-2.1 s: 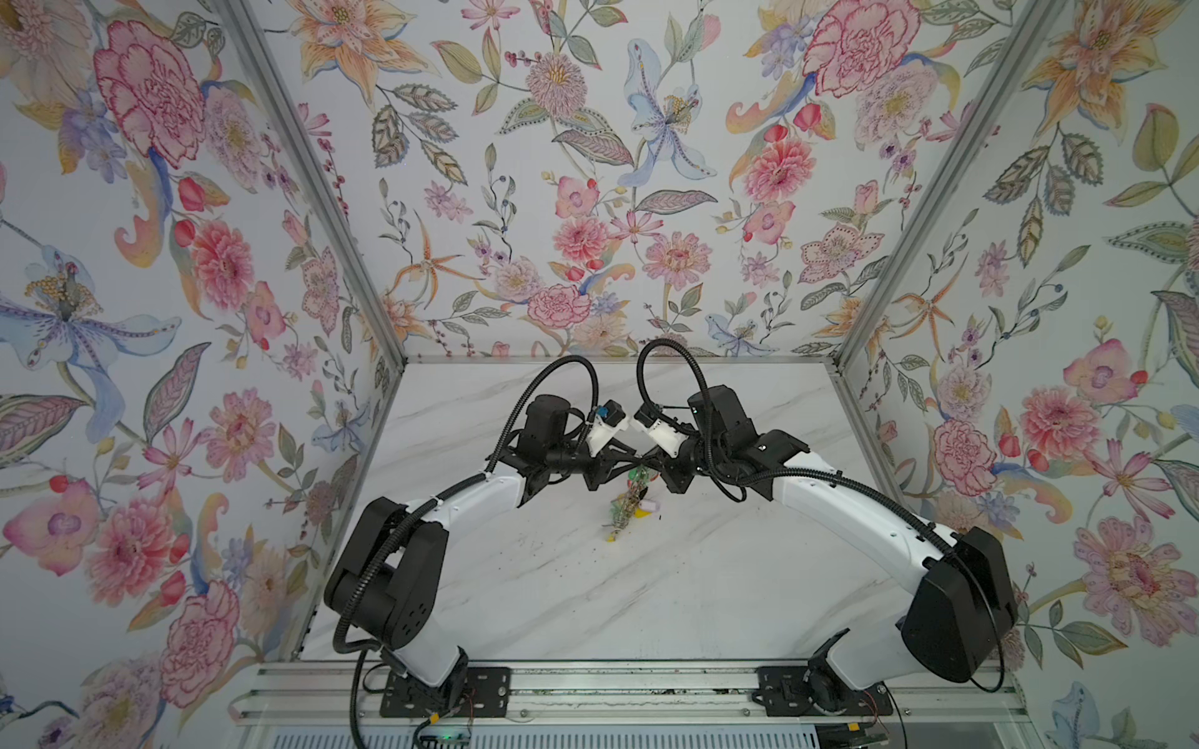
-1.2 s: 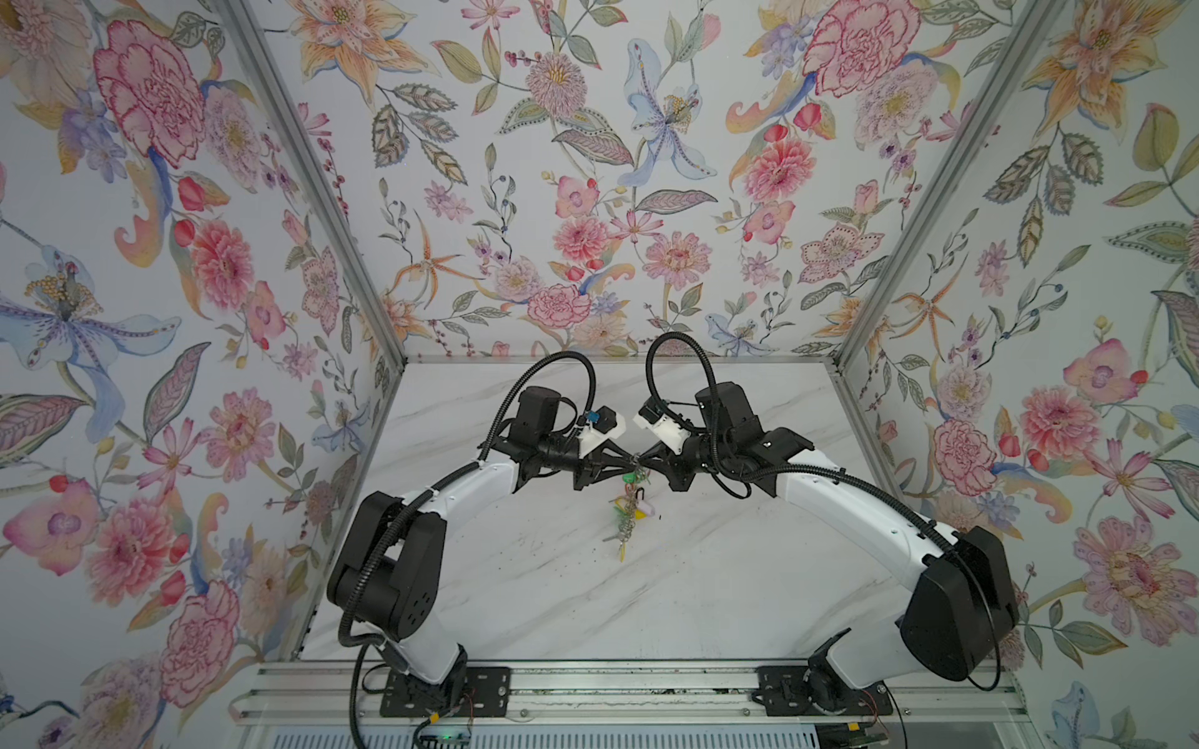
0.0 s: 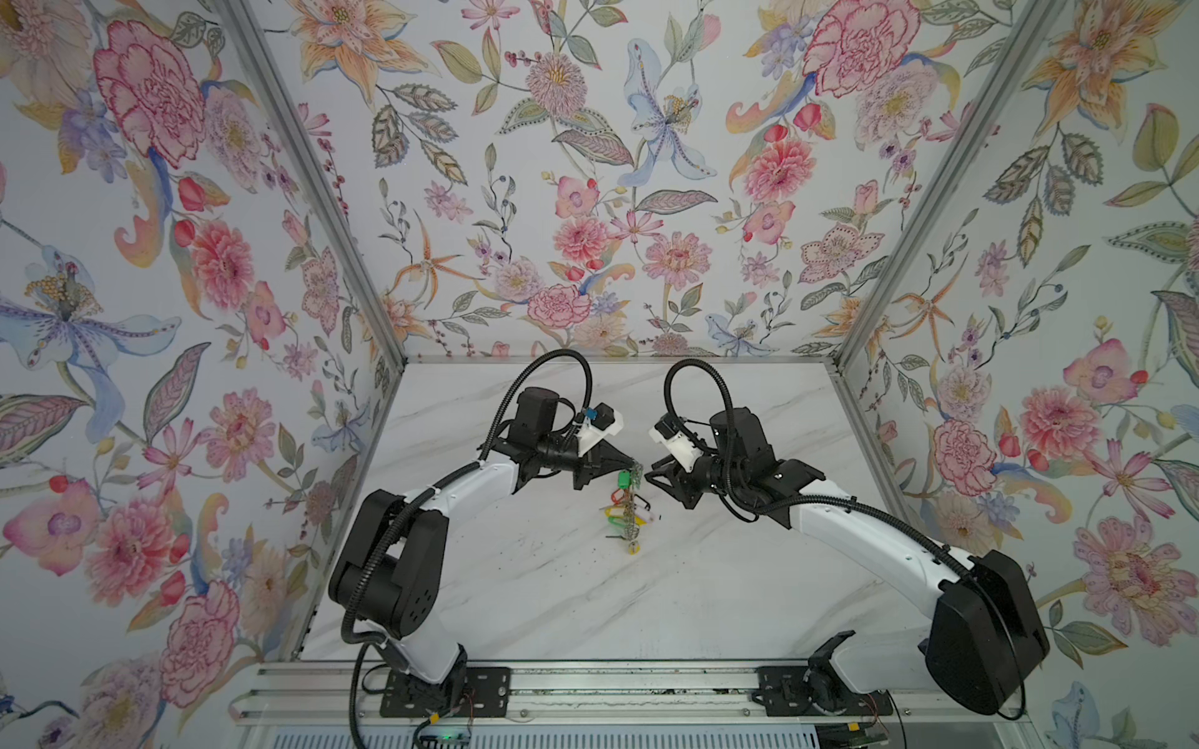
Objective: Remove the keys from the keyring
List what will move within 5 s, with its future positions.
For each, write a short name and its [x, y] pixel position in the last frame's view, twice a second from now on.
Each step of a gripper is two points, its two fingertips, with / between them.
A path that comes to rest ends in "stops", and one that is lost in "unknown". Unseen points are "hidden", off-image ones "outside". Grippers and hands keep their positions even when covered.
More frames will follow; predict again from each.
large metal keyring with tagged keys: [629, 506] [629, 502] [622, 500] [632, 494] [642, 489] [649, 486] [652, 486] [651, 489] [641, 487] stops
key with green tag: [626, 479] [626, 476] [622, 476] [631, 467] [639, 458] [642, 456] [642, 457] [648, 458] [640, 460] stops
robot's left gripper: [633, 464]/[633, 464] [634, 461]/[634, 461] [634, 460]/[634, 461] [635, 445]/[635, 445] [642, 436]/[642, 436] stops
robot's right gripper: [645, 477]/[652, 469] [637, 482]/[646, 473] [633, 471]/[633, 471] [628, 467]/[628, 467] [626, 460]/[629, 457] [654, 468]/[662, 460] [668, 444]/[674, 439] [653, 447]/[658, 441] stops

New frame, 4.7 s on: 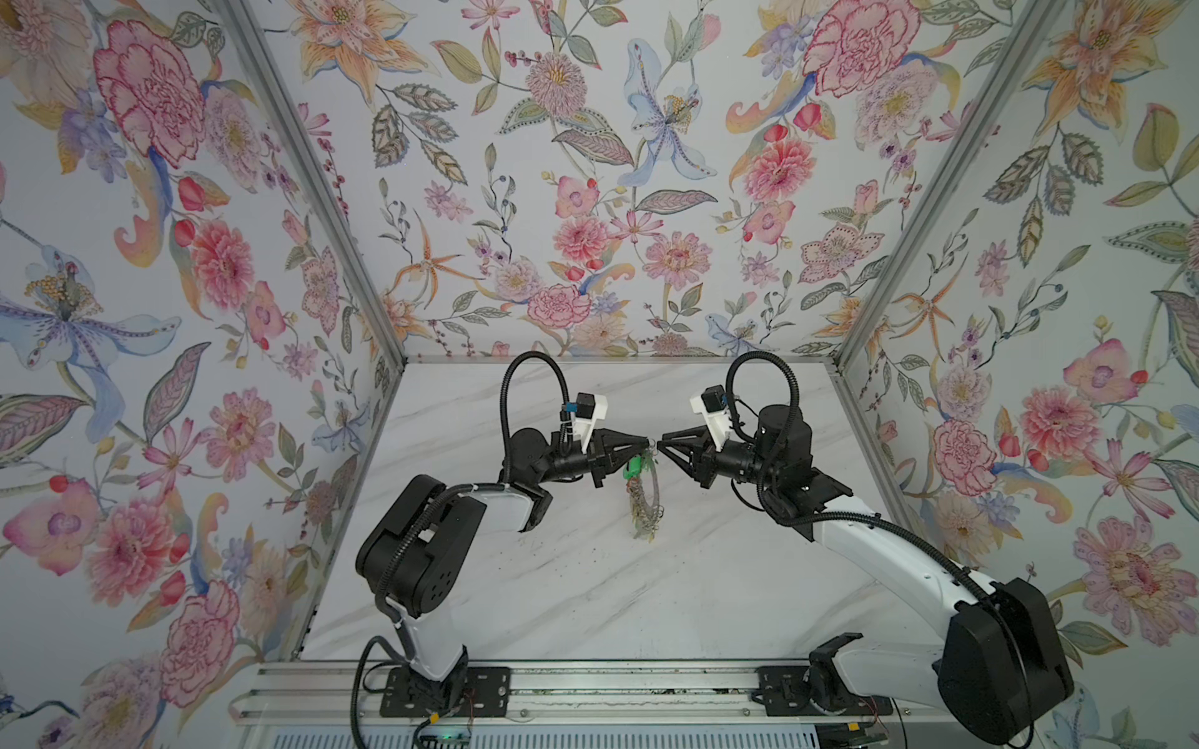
robot's left gripper: [647, 442]/[647, 442] [648, 441]/[648, 441] [648, 441]/[648, 441] [640, 430]/[646, 442] [632, 443]/[637, 457] [638, 458]/[640, 470] [641, 463]/[641, 471] [636, 461]/[637, 469] [637, 464]/[637, 464] [631, 467]/[631, 467] [633, 457]/[633, 457]
robot's right gripper: [657, 444]/[662, 439] [650, 447]/[654, 442] [649, 442]/[650, 442] [653, 446]/[653, 445] [650, 459]/[650, 459] [643, 467]/[643, 467] [643, 469]/[643, 468] [640, 465]/[640, 465] [639, 464]/[639, 463] [653, 455]/[657, 450] [644, 463]/[648, 458]

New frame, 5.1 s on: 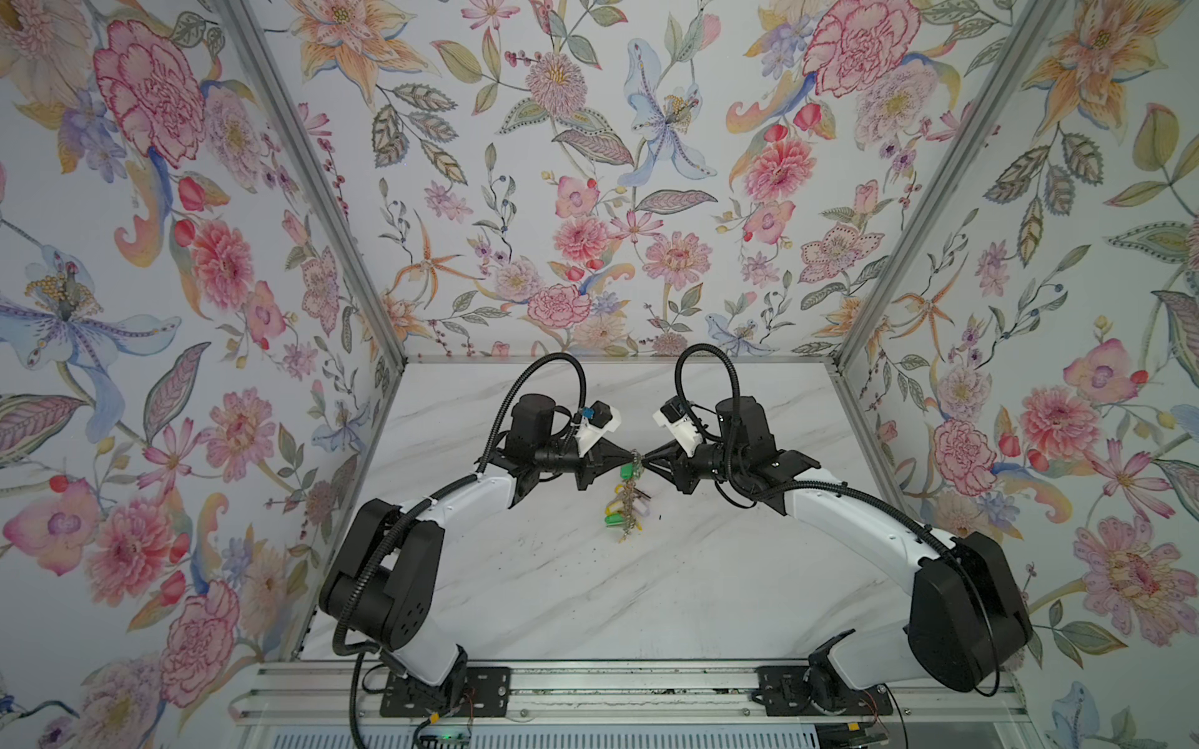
large metal keyring with tagged keys: [628, 496] [626, 494] [616, 485] [646, 479] [593, 465] [584, 468] [572, 471] [554, 489] stops
key with green tag: [628, 470] [628, 468] hidden [643, 451] hidden [714, 467] stops
robot's left gripper: [633, 457]/[633, 457] [631, 453]/[631, 453] [654, 446]/[654, 446] [630, 435]/[630, 435] [585, 436]/[585, 436] [564, 433]/[571, 437] [504, 438]/[527, 442] [457, 448]/[484, 445] [414, 460]/[457, 448] [417, 479]/[463, 470] [429, 463]/[478, 460]
robot's right gripper: [642, 463]/[645, 459] [638, 461]/[638, 460] [635, 460]/[635, 460] [649, 459]/[650, 458] [693, 452]/[694, 452] [717, 462]/[723, 462] [727, 455]/[742, 456] [768, 454]/[792, 459] [791, 459]/[841, 473] [780, 464]/[831, 473] [769, 460]/[817, 462]

